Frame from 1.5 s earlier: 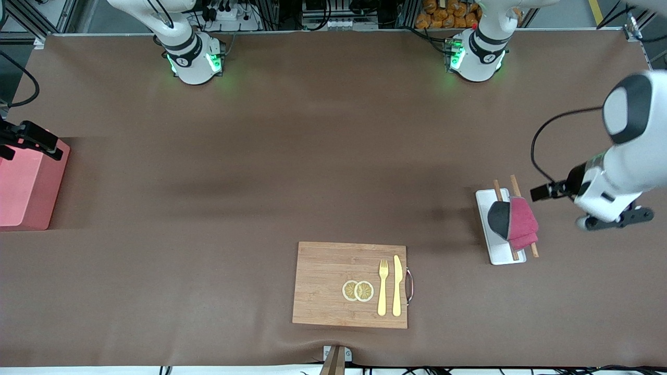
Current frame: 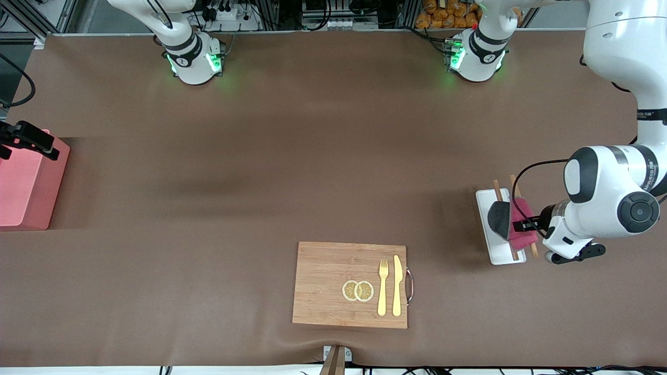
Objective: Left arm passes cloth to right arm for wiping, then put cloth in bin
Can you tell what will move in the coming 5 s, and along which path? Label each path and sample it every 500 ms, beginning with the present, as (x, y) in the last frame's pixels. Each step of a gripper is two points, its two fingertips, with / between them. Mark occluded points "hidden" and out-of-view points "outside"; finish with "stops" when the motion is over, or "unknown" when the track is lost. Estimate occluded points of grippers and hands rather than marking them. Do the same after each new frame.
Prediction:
pink and grey cloth: (514, 222) (514, 222) (514, 222) (515, 221) (516, 219) (476, 204) (391, 185) (312, 179) (255, 178) (241, 177) (241, 175)
robot's left gripper: (517, 226)/(540, 221) (520, 225)/(536, 221) (524, 224)/(531, 222) (528, 225)/(529, 224) (528, 227)/(529, 226) (486, 204)/(488, 204) (403, 178)/(404, 178) (297, 175)/(298, 174) (259, 174)/(260, 173) (247, 174)/(248, 173) (245, 174)/(246, 173)
robot's right gripper: (11, 156)/(56, 156) (13, 156)/(57, 156) (14, 154)/(58, 155) (14, 154)/(58, 155) (14, 153)/(58, 154) (23, 146)/(64, 151) (88, 125)/(119, 141) (165, 124)/(187, 151) (200, 147)/(216, 177) (218, 156)/(229, 188) (240, 167)/(246, 182)

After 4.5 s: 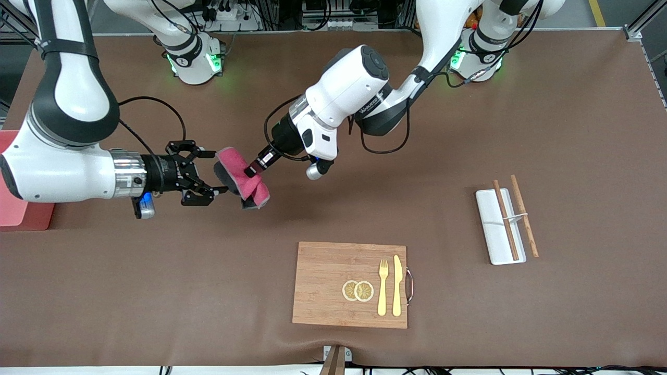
pink and grey cloth: (241, 177) (241, 175) (245, 174) (242, 194) (239, 214) (173, 226) (96, 240) (108, 244) (184, 232) (242, 218) (229, 209)
robot's left gripper: (247, 174)/(248, 173) (246, 174)/(246, 173) (245, 176)/(247, 174) (268, 189)/(286, 172) (346, 203)/(370, 182) (439, 201)/(469, 185) (486, 191)/(521, 180) (532, 171)/(572, 164) (566, 149)/(608, 144) (562, 145)/(604, 141) (559, 146)/(601, 141)
robot's right gripper: (217, 155)/(228, 188) (240, 166)/(246, 183) (249, 175)/(250, 175) (242, 192)/(243, 193) (234, 220)/(235, 221) (141, 238)/(141, 238) (51, 246)/(51, 246) (79, 251)/(80, 251) (180, 237)/(180, 237) (250, 216)/(250, 216) (206, 213)/(207, 213)

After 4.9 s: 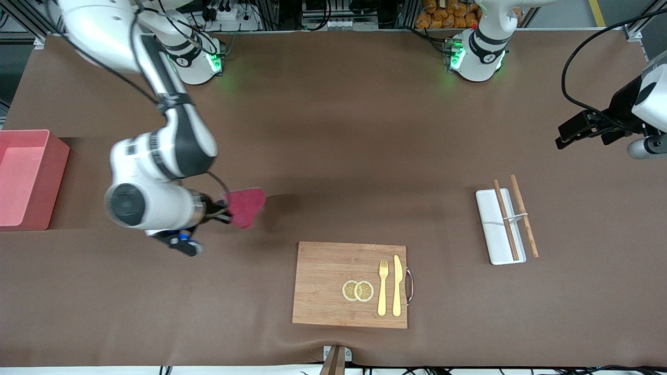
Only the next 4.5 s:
pink and grey cloth: (245, 206) (145, 221) hidden hidden hidden (11, 201) stops
robot's right gripper: (221, 210)/(221, 211) (132, 223)/(132, 223) (16, 209)/(16, 209) outside outside outside outside/(2, 213) (47, 229)/(84, 229) (110, 214)/(145, 220) (64, 165)/(102, 168)

